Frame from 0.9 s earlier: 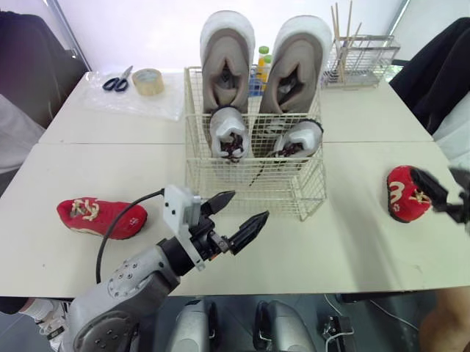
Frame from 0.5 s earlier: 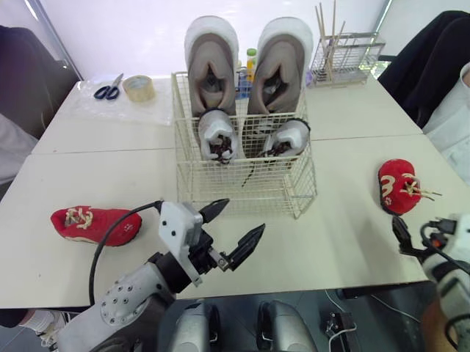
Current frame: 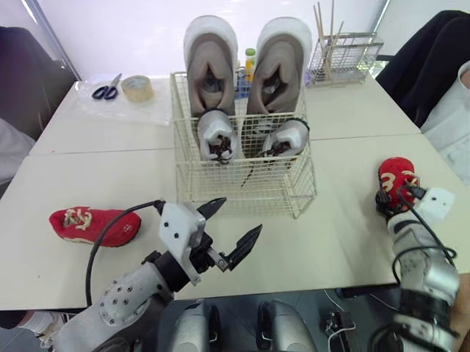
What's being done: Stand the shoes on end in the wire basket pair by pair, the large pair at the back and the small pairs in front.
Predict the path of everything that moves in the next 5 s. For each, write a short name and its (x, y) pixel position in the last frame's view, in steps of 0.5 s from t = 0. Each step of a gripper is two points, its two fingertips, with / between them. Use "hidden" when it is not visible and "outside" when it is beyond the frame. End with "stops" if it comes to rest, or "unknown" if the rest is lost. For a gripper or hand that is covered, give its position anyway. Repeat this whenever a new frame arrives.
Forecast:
small red shoe: (398, 185) (400, 173) hidden (229, 84) (231, 115) (235, 102) (228, 62) (220, 45) (235, 62) (266, 101) (289, 145)
small red shoe: (95, 227) (89, 230) (81, 236) (87, 230) (87, 230) (88, 229) (90, 227) (91, 225) stops
left gripper: (226, 198)/(262, 224) (203, 191)/(238, 216) (109, 171)/(145, 184) (42, 134)/(54, 143) (147, 130)/(161, 155) (179, 132)/(197, 142) (184, 104)/(197, 104) (189, 89)/(202, 82) (202, 108)/(216, 107) (203, 143)/(223, 151) (194, 168)/(216, 186)
right gripper: (381, 191)/(408, 186) (385, 181)/(405, 175) outside (253, 31)/(263, 107) (246, 56)/(270, 125) (270, 42)/(286, 101) (291, 26)/(295, 51) (271, 38)/(282, 23) (271, 33)/(277, 20) (289, 63)/(291, 74) (309, 114)/(303, 131)

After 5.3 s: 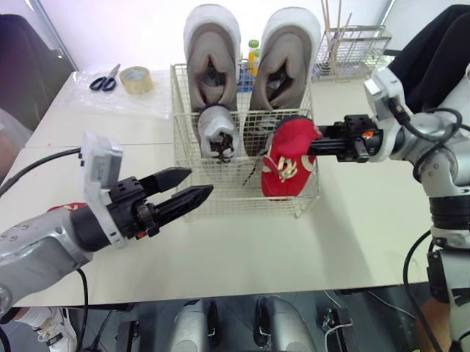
small red shoe: (290, 158) (286, 164) (282, 169) (279, 169) (281, 169) (281, 169) (281, 169) (283, 169) (285, 170) (290, 176) (291, 178)
small red shoe: (93, 224) (93, 224) (91, 226) (86, 229) (89, 226) (87, 228) (82, 197) (117, 144) (199, 140) (208, 158) (213, 170)
left gripper: (192, 171)/(214, 187) (169, 167)/(192, 183) (121, 169)/(147, 178) (4, 206)/(41, 191) (23, 242)/(56, 240) (45, 230)/(66, 229) (53, 185)/(67, 188) (86, 127)/(101, 128) (175, 120)/(191, 126) (184, 142)/(204, 154) (181, 163)/(211, 180)
right gripper: (308, 131)/(305, 149) (317, 108)/(317, 137) (311, 91)/(322, 136) (256, 111)/(302, 177) (241, 157)/(281, 217) (241, 161)/(273, 220) (243, 147)/(265, 201) (252, 121)/(265, 167) (269, 120)/(277, 164) (292, 156)/(300, 198) (298, 153)/(306, 192)

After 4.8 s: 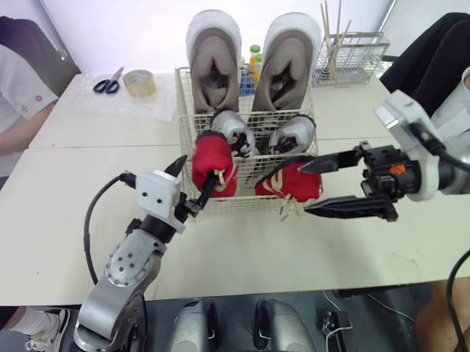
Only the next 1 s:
small red shoe: (214, 166) (211, 176) (214, 176)
left gripper: (187, 155)/(214, 175) (173, 173)/(207, 188) (97, 205)/(123, 208)
right gripper: (297, 169)/(304, 209) (299, 129)/(310, 167) (362, 122)/(359, 138)

